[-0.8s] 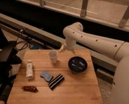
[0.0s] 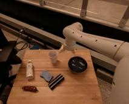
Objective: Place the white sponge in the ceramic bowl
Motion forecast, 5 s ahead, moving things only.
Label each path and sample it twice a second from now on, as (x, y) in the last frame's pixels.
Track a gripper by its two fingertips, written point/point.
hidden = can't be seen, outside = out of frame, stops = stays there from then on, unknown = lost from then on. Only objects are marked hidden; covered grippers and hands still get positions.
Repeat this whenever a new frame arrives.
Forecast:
robot's right gripper: (61, 53)/(75, 55) (61, 53)/(75, 55) (61, 53)/(75, 55) (58, 54)/(72, 55) (55, 55)/(69, 56) (52, 57)/(67, 56) (50, 58)/(65, 56) (48, 59)/(63, 57) (47, 60)/(62, 57) (38, 68)/(52, 62) (34, 70)/(48, 63)

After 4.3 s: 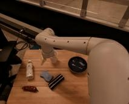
robot's right gripper: (43, 65)/(57, 60) (34, 69)/(48, 62) (34, 71)/(47, 65) (34, 73)/(48, 66) (34, 74)/(48, 67) (35, 74)/(48, 68) (35, 75)/(48, 68) (35, 76)/(48, 69) (37, 78)/(50, 71) (40, 81)/(52, 75) (42, 79)/(49, 76)

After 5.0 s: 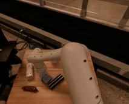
pale blue-grey sponge: (46, 78) (49, 76) (53, 73) (56, 71) (59, 69) (63, 66) (66, 64) (69, 62) (72, 59) (76, 57) (79, 54)
robot's right gripper: (42, 79)/(49, 76) (42, 77)/(45, 75) (42, 72)/(46, 70) (43, 64)/(46, 62) (43, 60)/(46, 58) (49, 58)/(52, 57) (54, 55)/(57, 54) (60, 54)/(64, 53) (67, 52)/(71, 52) (74, 52)/(77, 52) (77, 53)/(80, 53)

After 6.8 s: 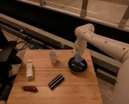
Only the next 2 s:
robot's right gripper: (76, 56)/(80, 56) (77, 57)/(80, 56) (76, 57)/(80, 57) (75, 58)/(81, 57) (72, 58)/(83, 57)

